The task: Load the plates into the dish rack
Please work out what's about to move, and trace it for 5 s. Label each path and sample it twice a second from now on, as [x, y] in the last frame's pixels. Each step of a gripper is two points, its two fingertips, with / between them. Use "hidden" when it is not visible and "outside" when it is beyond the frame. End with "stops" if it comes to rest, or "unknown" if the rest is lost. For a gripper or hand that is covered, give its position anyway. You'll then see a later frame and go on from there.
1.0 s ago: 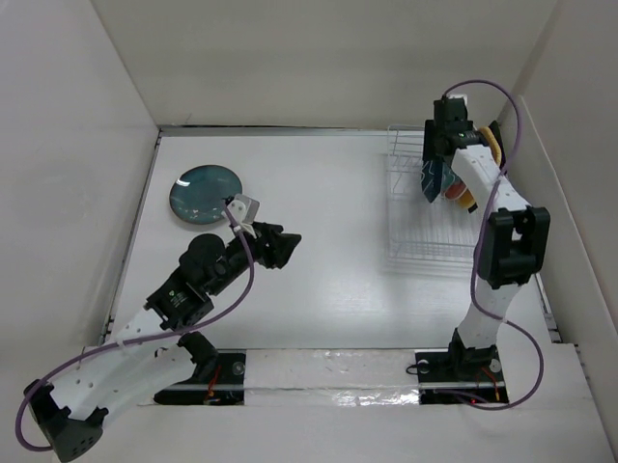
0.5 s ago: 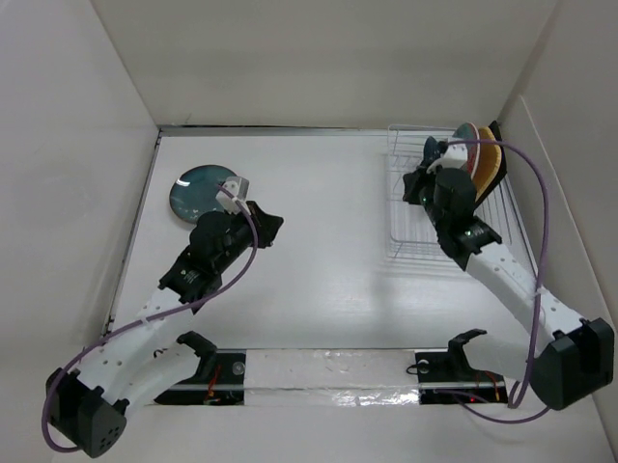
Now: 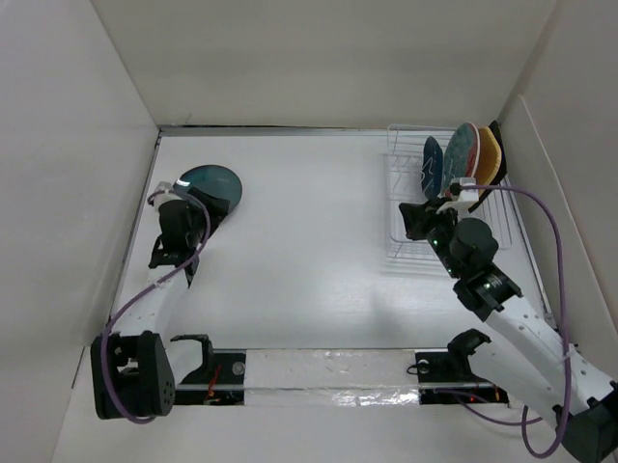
dark teal round plate: [206, 194] [206, 194] [207, 193] [210, 190] [243, 189] [274, 199] [295, 206] [298, 210] [369, 175] [418, 141] [410, 153]
robot's left gripper: [213, 217]/[225, 202] [190, 231]/[197, 214] [190, 220]/[194, 209] [189, 204]/[189, 204] [207, 189]/[208, 189] [241, 210]/[241, 210] [260, 213]/[260, 213] [265, 217]/[271, 213] [283, 209]/[295, 211] [300, 225]/[312, 231] [305, 231]/[317, 238]
robot's right gripper: [402, 203]/[402, 203] [403, 208]/[403, 208] [400, 209]/[401, 209] [395, 211]/[397, 211] [340, 225]/[364, 217] [311, 201]/[336, 193] [306, 201]/[323, 197] [321, 199]/[322, 198] [404, 165]/[406, 165] [440, 133]/[443, 133] [429, 138]/[432, 137]

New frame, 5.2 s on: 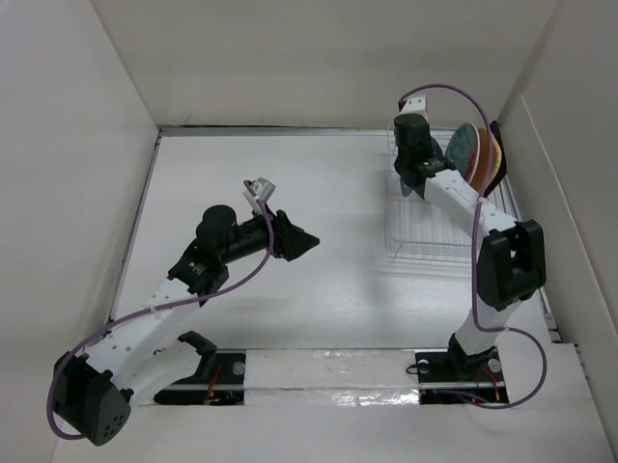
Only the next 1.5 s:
robot's left gripper: [305, 231]/[317, 238] [305, 231]/[318, 239] [305, 231]/[318, 238] [295, 221]/[309, 227]
robot's right gripper: [424, 144]/[427, 144] [420, 150]/[424, 150] [411, 128]/[448, 133] [397, 194]/[422, 190]

